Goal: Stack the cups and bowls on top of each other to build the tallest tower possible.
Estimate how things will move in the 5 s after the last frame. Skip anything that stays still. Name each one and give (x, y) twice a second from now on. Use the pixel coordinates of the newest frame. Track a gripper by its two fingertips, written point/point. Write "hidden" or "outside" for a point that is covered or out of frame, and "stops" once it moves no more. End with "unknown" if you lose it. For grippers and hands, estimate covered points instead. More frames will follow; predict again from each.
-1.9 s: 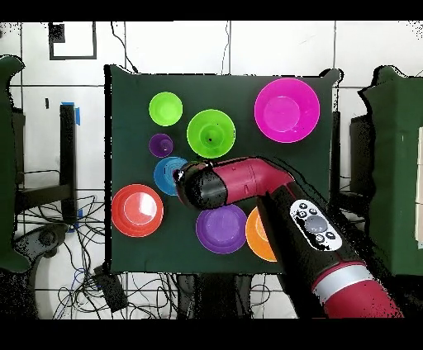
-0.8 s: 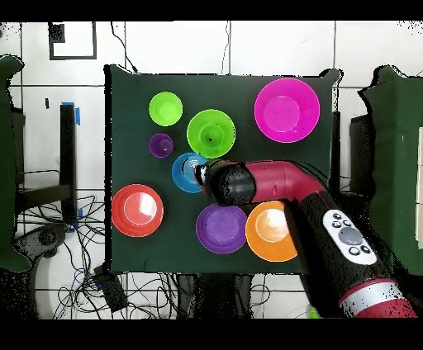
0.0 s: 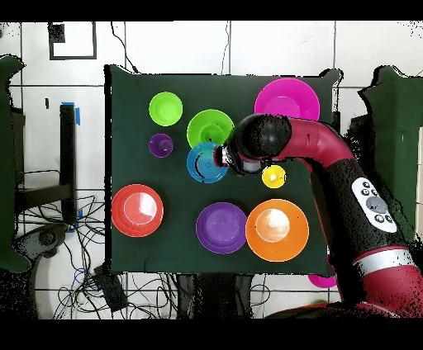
translucent blue cup: (208, 162) (206, 143) (207, 112) (211, 92) (216, 87) (219, 99) (223, 105) (225, 118) (215, 131) (208, 134) (204, 131)
gripper: (226, 163)/(226, 163) (228, 142)/(228, 142) (232, 110)/(232, 110) (233, 84)/(233, 84) (237, 87)/(237, 87) (239, 96)/(239, 96) (244, 101)/(244, 101) (246, 114)/(246, 114) (233, 127)/(233, 127) (226, 131)/(226, 131) (221, 123)/(221, 123)

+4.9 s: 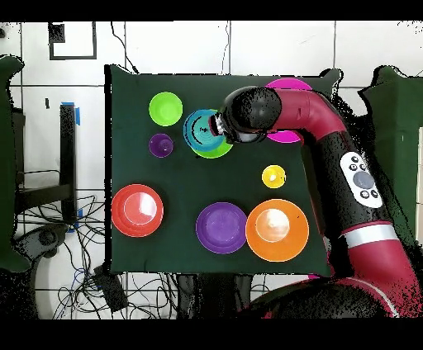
translucent blue cup: (204, 131) (203, 130) (209, 127) (211, 127) (212, 128) (214, 130) (216, 131) (216, 131) (215, 133) (213, 136) (211, 138)
gripper: (223, 125)/(223, 125) (221, 124)/(221, 124) (227, 123)/(227, 123) (229, 120)/(229, 120) (229, 123)/(229, 123) (231, 127)/(231, 127) (232, 128)/(232, 128) (232, 128)/(232, 128) (232, 128)/(232, 128) (229, 132)/(229, 132) (228, 134)/(228, 134)

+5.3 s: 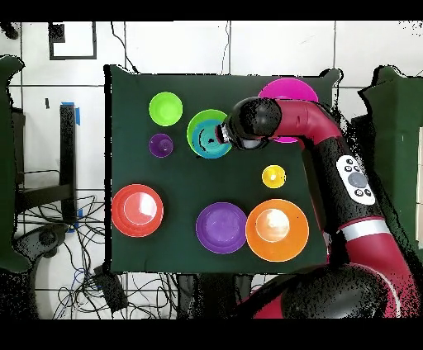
translucent blue cup: (210, 139) (209, 139) (209, 138) (207, 135) (207, 132) (209, 131) (209, 130) (211, 130) (214, 131) (216, 131) (214, 134)
gripper: (228, 134)/(228, 134) (226, 134)/(226, 134) (226, 134)/(226, 134) (224, 131)/(224, 131) (223, 128)/(223, 128) (225, 126)/(225, 126) (226, 126)/(226, 126) (227, 126)/(227, 126) (230, 126)/(230, 126) (233, 127)/(233, 127) (231, 129)/(231, 129)

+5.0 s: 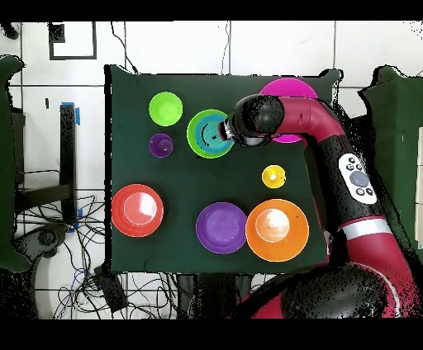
translucent blue cup: (214, 134) (215, 140) (216, 143) (214, 142) (211, 141) (205, 140) (202, 140) (203, 139) (203, 138) stops
gripper: (231, 130)/(231, 130) (231, 137)/(231, 137) (232, 137)/(232, 137) (230, 137)/(230, 137) (229, 135)/(229, 135) (221, 134)/(221, 134) (219, 134)/(219, 134) (219, 134)/(219, 134) (220, 132)/(220, 132) (222, 129)/(222, 129) (222, 129)/(222, 129)

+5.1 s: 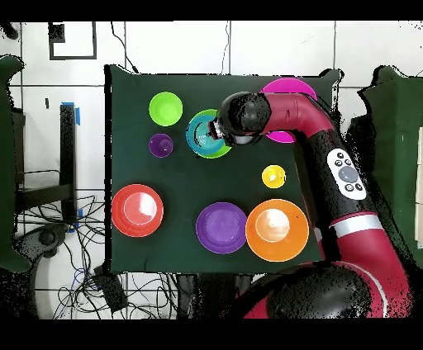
gripper: (223, 129)/(223, 129) (224, 129)/(224, 129) (223, 130)/(226, 129) (219, 131)/(231, 128) (220, 130)/(232, 127) (226, 118)/(239, 114) (229, 113)/(243, 109) (208, 126)/(222, 121) (175, 139)/(188, 134) (158, 150)/(172, 147) (160, 157)/(173, 155)

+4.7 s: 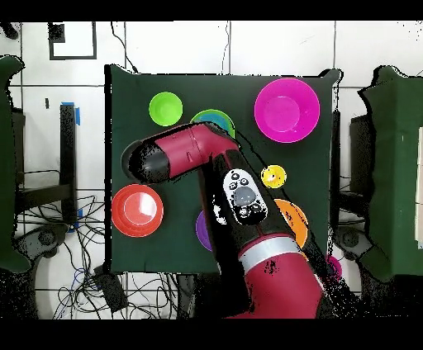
gripper: (158, 151)/(171, 148) (160, 158)/(173, 156) (159, 169)/(171, 167) (165, 175)/(177, 174) (169, 172)/(180, 172) (167, 165)/(180, 166) (152, 163)/(166, 164) (115, 164)/(129, 164) (118, 154)/(131, 153) (142, 141)/(155, 142) (153, 136)/(165, 137)

